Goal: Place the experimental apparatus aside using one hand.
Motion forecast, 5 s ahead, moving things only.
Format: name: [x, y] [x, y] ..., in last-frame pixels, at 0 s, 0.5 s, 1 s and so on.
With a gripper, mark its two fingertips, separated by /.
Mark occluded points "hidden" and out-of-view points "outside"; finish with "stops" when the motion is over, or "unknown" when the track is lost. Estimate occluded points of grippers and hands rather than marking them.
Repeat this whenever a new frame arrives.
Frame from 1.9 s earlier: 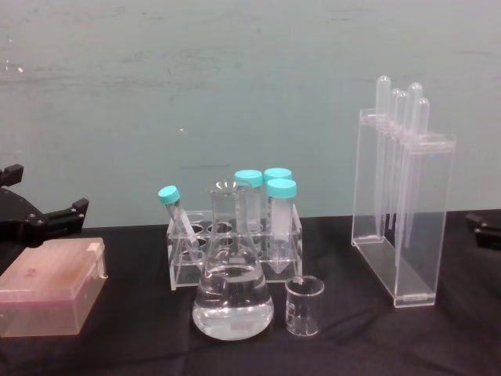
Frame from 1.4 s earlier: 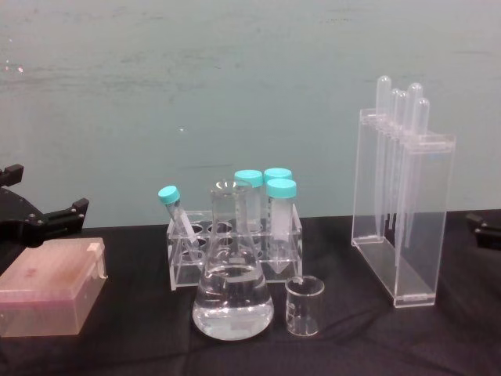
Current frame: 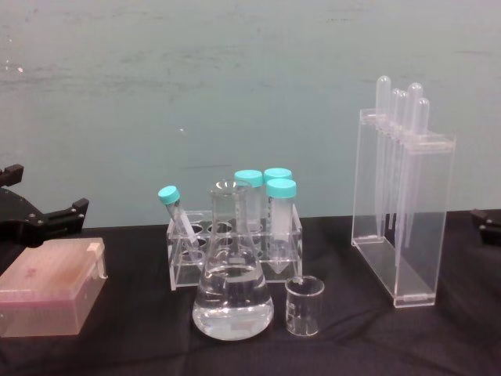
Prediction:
robot's right gripper: [479, 217]/outside [490, 197]/outside [459, 159]/outside [415, 119]/[486, 97] [403, 119]/[476, 103] [395, 129]/[467, 114] [387, 140]/[456, 125] [387, 140]/[456, 126] [384, 139]/[453, 128] [383, 138]/[452, 129] [378, 137]/[447, 128]

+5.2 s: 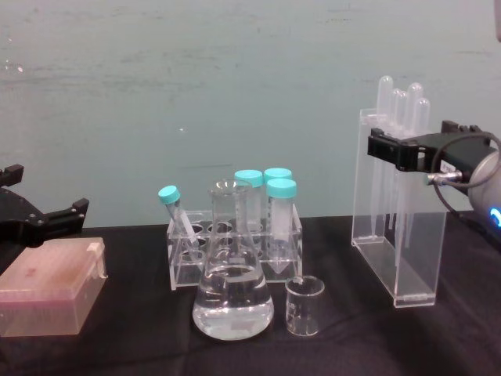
robot's right gripper: [376, 137]/[445, 128] [376, 139]/[445, 130] [377, 138]/[445, 129] [377, 138]/[445, 130] [378, 138]/[446, 130] [377, 137]/[445, 130] [377, 137]/[445, 129] [378, 137]/[445, 129] [385, 136]/[436, 130] [391, 135]/[431, 130] [391, 135]/[431, 130]

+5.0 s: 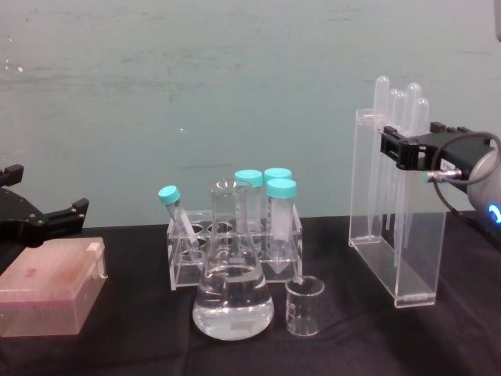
clear acrylic rack with plastic droppers: [400, 200] [398, 199] [403, 196] [407, 192] [413, 189] [426, 185] [440, 182] [454, 179] [465, 176] [473, 173] [481, 169]
robot's right gripper: [391, 135]/[431, 130] [391, 133]/[431, 130] [392, 130]/[432, 126] [395, 127]/[435, 123] [402, 123]/[442, 119] [415, 120]/[456, 115] [431, 116]/[473, 112] [447, 115]/[488, 110] [466, 109]/outside [480, 109]/outside [498, 108]/outside

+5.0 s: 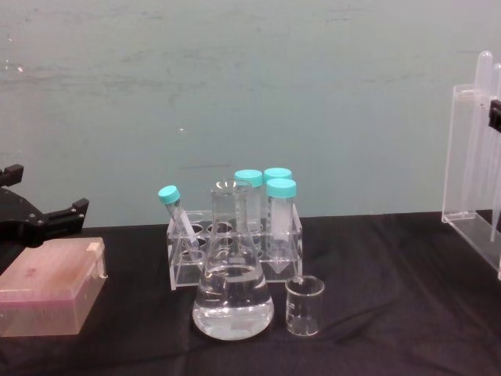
clear acrylic rack with plastic droppers: [481, 169] [486, 165] [489, 163] [489, 164] [489, 169] [488, 173] [488, 177] stops
robot's right gripper: [498, 108]/outside outside outside outside outside outside outside outside outside outside outside

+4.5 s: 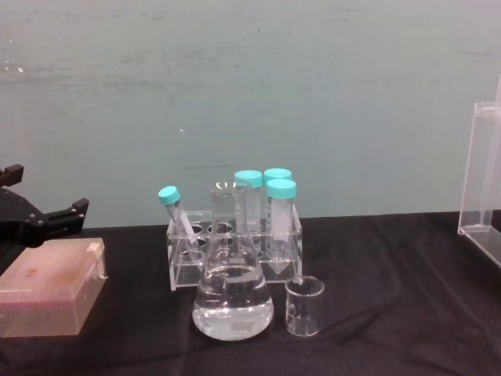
robot's right gripper: outside outside outside outside outside outside outside outside [469, 118]/outside [435, 132]/[488, 106] [416, 170]/[460, 141]

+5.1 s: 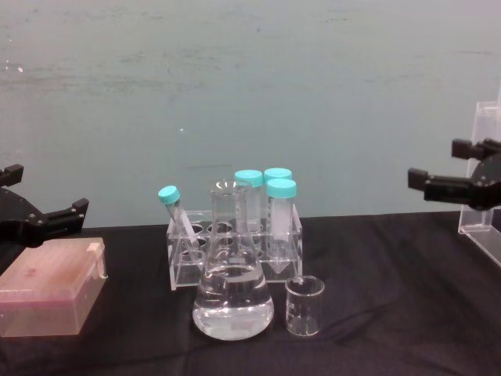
robot's right gripper: [412, 175]/[455, 146] [389, 198]/[425, 168] [361, 223]/[391, 191] [337, 245]/[363, 207] [317, 267]/[338, 224] [302, 287]/[320, 241] [298, 300]/[313, 253] [294, 306]/[309, 260] [291, 311]/[306, 264] [290, 316]/[305, 269] [290, 315]/[305, 268]

